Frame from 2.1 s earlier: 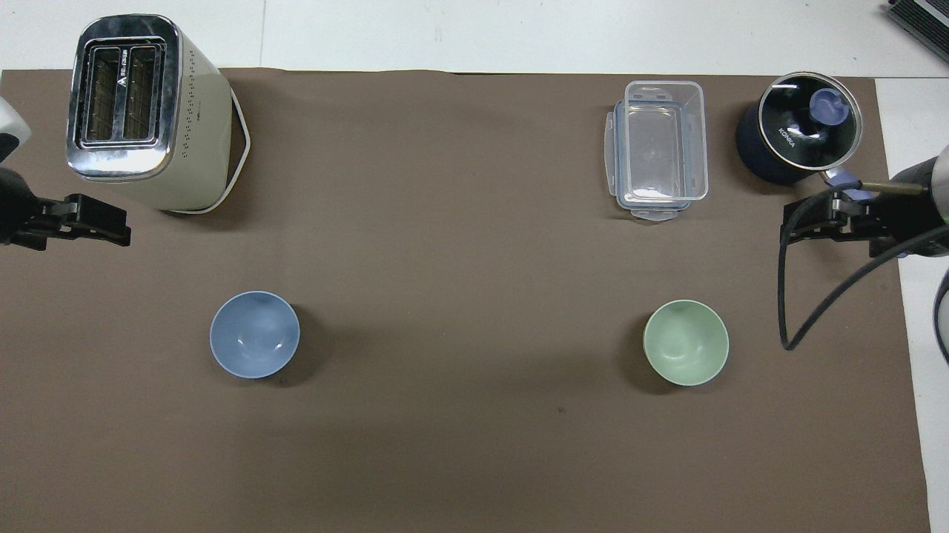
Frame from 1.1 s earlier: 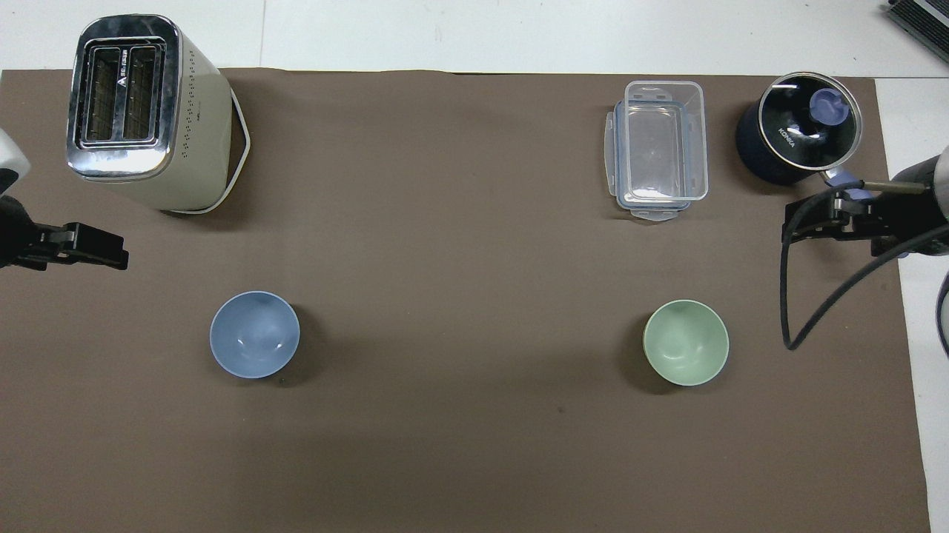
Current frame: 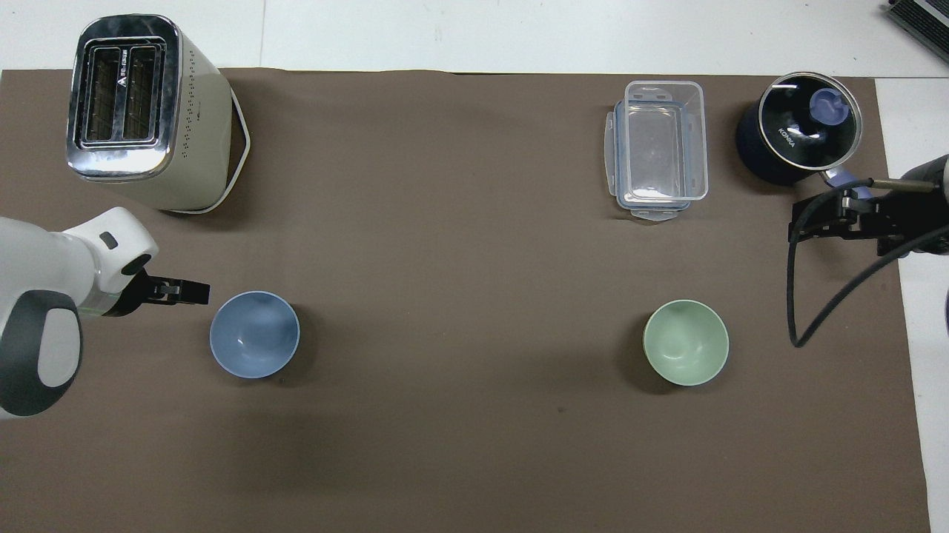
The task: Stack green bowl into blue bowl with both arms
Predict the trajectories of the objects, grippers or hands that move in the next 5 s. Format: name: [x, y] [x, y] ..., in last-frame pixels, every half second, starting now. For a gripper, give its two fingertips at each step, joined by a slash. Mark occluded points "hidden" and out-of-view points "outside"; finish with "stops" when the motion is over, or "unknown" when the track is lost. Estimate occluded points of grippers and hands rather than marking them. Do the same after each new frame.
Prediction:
blue bowl: [255, 335] [255, 335] [258, 331] [257, 317] [253, 300] [323, 315] [418, 341] [449, 358] stops
robot's left gripper: [201, 294]/[142, 292] [243, 315]/[189, 313] [241, 324]/[220, 324] [228, 318]/[223, 318] [212, 295]/[206, 295] [296, 306]/[290, 306] [384, 331]/[379, 331] [421, 348]/[409, 348] [429, 341]/[377, 340] [370, 288]/[315, 293] [259, 248]/[198, 250]
robot's right gripper: [881, 245]/[796, 233] [881, 245]/[796, 233] [881, 245]/[796, 233] [881, 245]/[796, 233] [884, 248]/[800, 235] [877, 252]/[795, 239] [843, 279]/[768, 269] [828, 301]/[760, 293] [791, 322]/[730, 315] [770, 335]/[713, 331] [757, 346]/[706, 342]

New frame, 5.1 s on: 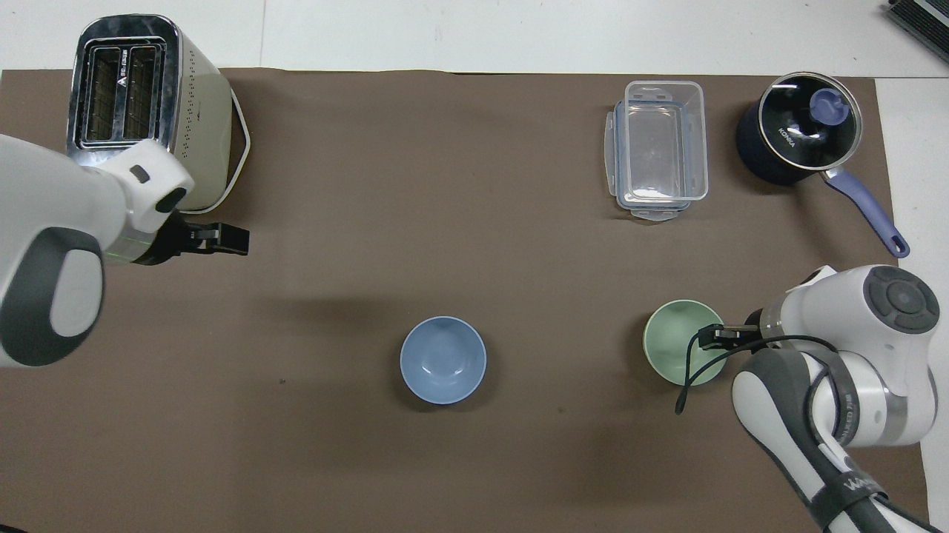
green bowl: [685, 342] [685, 342] [684, 343] [665, 346] [602, 351] [499, 361] [444, 367] [441, 366] stops
robot's left gripper: [240, 245]/[178, 246] [118, 235]/[50, 233] [103, 237]/[26, 229] [85, 251]/[3, 243] [83, 252]/[1, 245] [90, 254]/[7, 248] [78, 254]/outside stops
robot's right gripper: [754, 346]/[707, 343] [749, 349]/[708, 347] [730, 349]/[722, 349] [721, 348]/[718, 348] [652, 350]/[649, 350] [535, 362]/[532, 362] [494, 365]/[491, 365] [488, 367]/[485, 367] [484, 364]/[481, 363] [497, 363]/[466, 362] [561, 343]/[510, 337]

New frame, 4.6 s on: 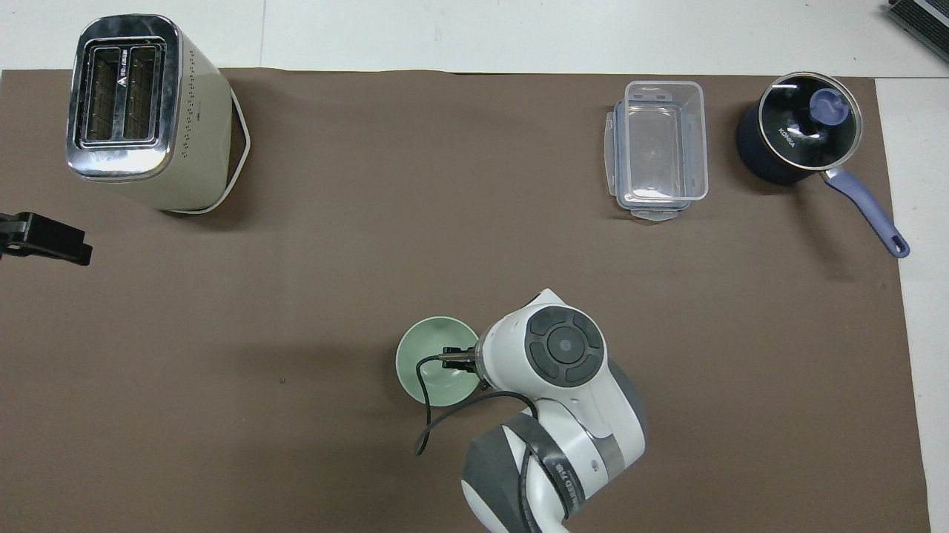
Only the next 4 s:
robot's left gripper: [78, 254]/outside [78, 254]/outside [78, 254]/outside [78, 254]/outside [78, 254]/outside [78, 254]/outside [78, 254]/outside [69, 270]/outside [65, 275]/outside
robot's right gripper: [503, 362]/[465, 361] [600, 328]/[542, 317] [735, 271]/[668, 252] [855, 239]/[774, 220] [862, 229]/[779, 212] [861, 248]/[779, 231] [873, 247]/[790, 232] stops

